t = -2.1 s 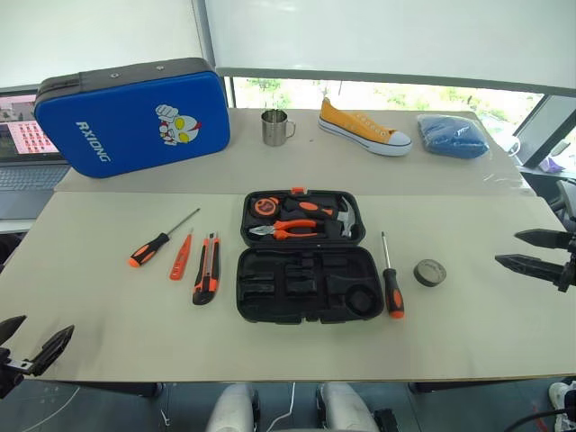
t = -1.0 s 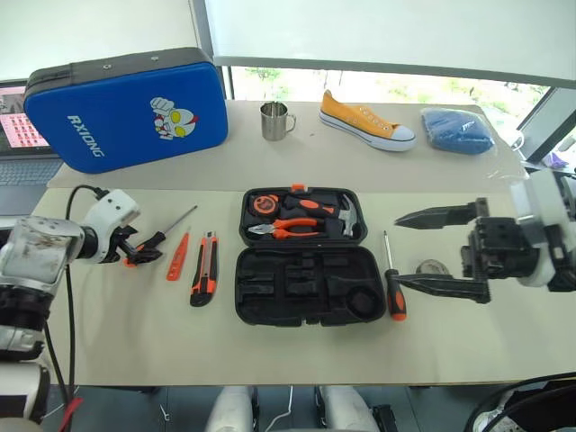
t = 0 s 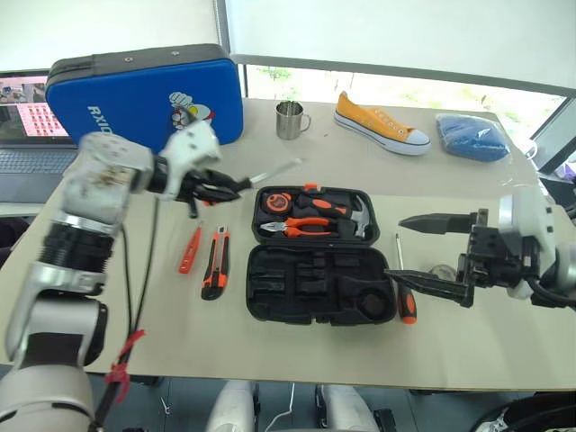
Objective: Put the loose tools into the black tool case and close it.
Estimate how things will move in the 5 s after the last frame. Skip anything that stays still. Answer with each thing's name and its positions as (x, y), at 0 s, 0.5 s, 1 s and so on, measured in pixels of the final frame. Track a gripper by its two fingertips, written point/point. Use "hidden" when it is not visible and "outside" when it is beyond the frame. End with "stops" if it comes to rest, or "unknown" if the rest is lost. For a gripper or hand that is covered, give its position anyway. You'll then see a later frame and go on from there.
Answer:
black tool case: (319, 257) (315, 256) (315, 256) (315, 256) (311, 251) (311, 251) (311, 251) (310, 251) (305, 251) stops
black and orange screwdriver: (247, 184) (297, 256) (294, 258) (302, 255) (299, 249) (300, 250) (299, 251) (297, 251) stops
left gripper: (238, 185)/(240, 196) (281, 252)/(283, 262) (278, 255)/(280, 265) (285, 252)/(287, 264) (289, 238)/(287, 245) (298, 240)/(297, 245) (302, 239)/(300, 246) (291, 210)/(288, 229) (265, 228)/(250, 274) (271, 219)/(260, 267) (278, 211)/(269, 259)
right gripper: (399, 223)/(384, 272) (417, 236)/(395, 278) (419, 230)/(394, 273) (416, 231)/(393, 273) (416, 235)/(393, 276) (416, 238)/(394, 279) (422, 246)/(398, 285) (459, 283)/(427, 310) (490, 308)/(449, 325) (453, 301)/(424, 311) (416, 294)/(400, 298)

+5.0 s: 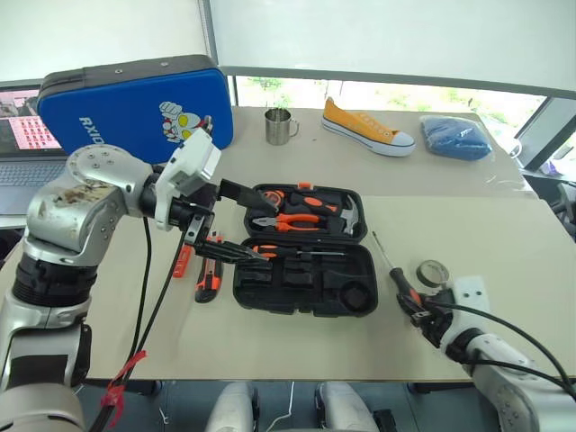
black and orange screwdriver: (398, 276) (381, 204) (328, 258) (326, 261) (325, 263) stops
left gripper: (278, 211)/(269, 259) (262, 219)/(253, 268) (248, 229)/(241, 281) (250, 225)/(244, 276) (251, 224)/(245, 274) (251, 225)/(245, 275) (250, 226)/(243, 276) (208, 247)/(217, 289) (100, 285)/(134, 307) (151, 247)/(177, 254) (169, 244)/(186, 252)
right gripper: (416, 294)/(400, 298) (402, 215)/(392, 230) (347, 251)/(347, 266) (344, 251)/(343, 269) (333, 246)/(330, 265) (320, 246)/(318, 260) (314, 259)/(315, 266) (315, 242)/(315, 257) (339, 224)/(338, 273) (335, 238)/(331, 287) (331, 243)/(324, 292)

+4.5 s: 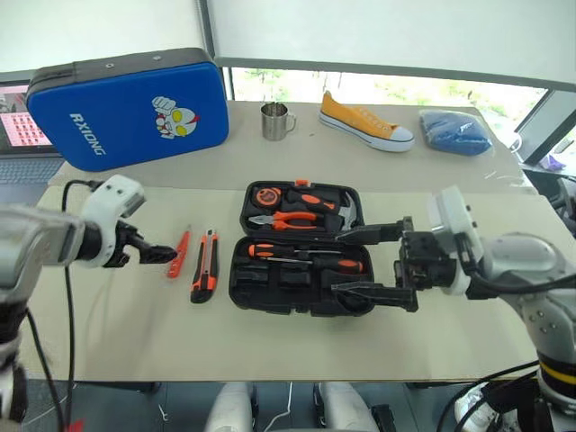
orange voltage tester pen: (184, 254) (184, 254) (181, 252) (206, 248) (255, 247) (274, 265) (280, 269) stops
left gripper: (151, 247)/(177, 254) (169, 244)/(186, 252) (181, 241)/(191, 250) (206, 242)/(211, 249) (253, 242)/(254, 252) (271, 261)/(272, 270) (278, 264)/(278, 274) (273, 260)/(275, 279) (278, 248)/(279, 271) (288, 245)/(286, 252) (284, 258)/(280, 264)
right gripper: (335, 238)/(331, 287) (331, 243)/(324, 292) (328, 245)/(319, 296) (339, 251)/(328, 301) (353, 265)/(340, 313) (354, 262)/(337, 310) (354, 257)/(336, 302) (354, 255)/(336, 300) (356, 256)/(338, 299) (360, 259)/(342, 300) (360, 256)/(343, 297)

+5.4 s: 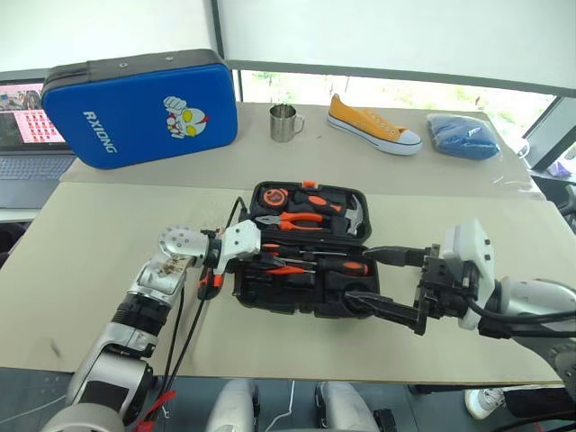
orange and black utility knife: (209, 266) (209, 266) (209, 266) (209, 266) (209, 266) (209, 266) (187, 251) (222, 230) (277, 281) (291, 298) (290, 297)
left gripper: (286, 262)/(282, 267) (284, 265)/(279, 270) (229, 251)/(233, 269) (162, 232)/(177, 267) (194, 243)/(209, 260) (207, 250)/(225, 259) (190, 235)/(205, 243) (231, 215)/(234, 231) (283, 271)/(280, 291) (290, 287)/(293, 304) (288, 285)/(290, 300)
right gripper: (362, 253)/(345, 294) (364, 250)/(347, 291) (353, 247)/(339, 288) (340, 243)/(330, 285) (334, 246)/(325, 290) (333, 248)/(321, 292) (340, 249)/(327, 292) (348, 268)/(337, 316) (354, 276)/(342, 323) (356, 275)/(341, 321) (357, 273)/(342, 318)

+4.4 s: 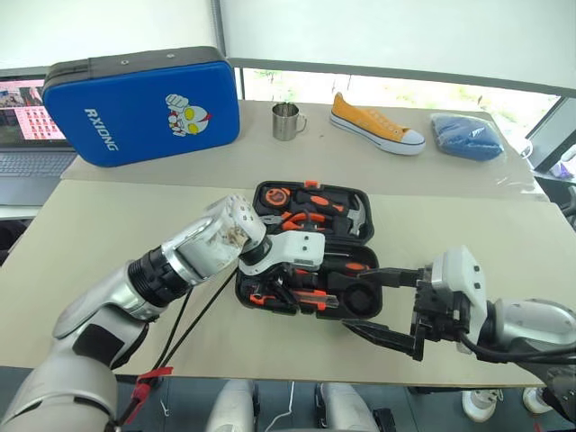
roll of black tape: hidden hidden hidden hidden hidden hidden hidden (437, 275) (437, 275) (417, 280) (382, 288)
left gripper: (291, 287)/(293, 305) (288, 286)/(291, 301) (286, 284)/(288, 297) (284, 283)/(285, 295) (286, 282)/(285, 292) (289, 281)/(285, 289) (292, 275)/(288, 282) (258, 223)/(259, 261) (266, 225)/(264, 274) (272, 227)/(269, 279) (276, 229)/(273, 280)
right gripper: (356, 275)/(341, 321) (356, 274)/(341, 319) (357, 272)/(342, 316) (358, 271)/(343, 314) (360, 269)/(343, 313) (361, 267)/(344, 311) (367, 266)/(349, 309) (486, 290)/(458, 320) (460, 271)/(438, 298) (418, 273)/(401, 295) (381, 286)/(369, 302)

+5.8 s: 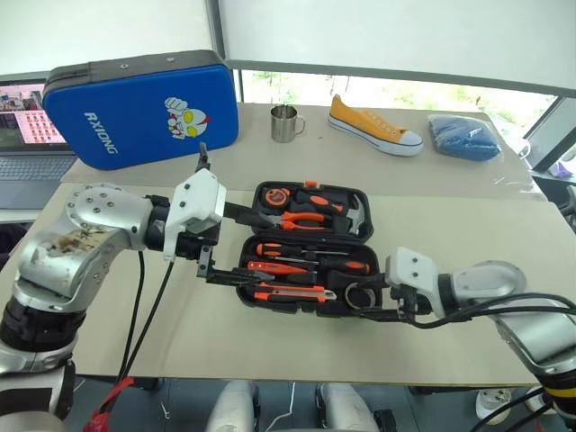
black tool case: (310, 251) (310, 251) (307, 259) (305, 276) (305, 294) (304, 294) (303, 291) (304, 271) (310, 241) (309, 263) (301, 295)
black and orange screwdriver: (298, 251) (298, 251) (294, 260) (291, 276) (292, 293) (290, 293) (289, 292) (291, 279) (294, 256) (294, 264) hidden
black and orange screwdriver: (326, 265) (326, 265) (323, 273) (322, 289) (324, 307) (322, 307) (321, 306) (323, 292) (324, 269) (323, 276) hidden
orange voltage tester pen: (279, 268) (279, 268) (275, 279) (272, 298) (272, 317) (270, 317) (269, 316) (272, 301) (277, 277) (275, 283) hidden
orange and black utility knife: (290, 293) (290, 293) (286, 304) (284, 325) (286, 347) (284, 347) (283, 346) (285, 329) (289, 302) (286, 308) hidden
roll of black tape: (360, 296) (359, 296) (359, 306) (361, 326) (365, 346) (363, 346) (362, 344) (362, 327) (362, 301) (360, 310) hidden
left gripper: (277, 226)/(275, 277) (234, 238)/(237, 258) (226, 265)/(226, 272) (228, 291)/(227, 298) (229, 288)/(228, 294) (239, 247)/(238, 253) (243, 247)/(242, 254) (240, 233)/(239, 239) (241, 212)/(242, 218) (225, 231)/(232, 240) (189, 251)/(204, 266)
right gripper: (355, 285)/(351, 312) (378, 258)/(375, 269) (381, 274)/(381, 279) (381, 298)/(381, 306) (388, 291)/(385, 299) (380, 244)/(373, 252) (367, 248)/(362, 254) (367, 237)/(363, 242) (375, 217)/(372, 222) (382, 246)/(376, 257) (393, 287)/(382, 309)

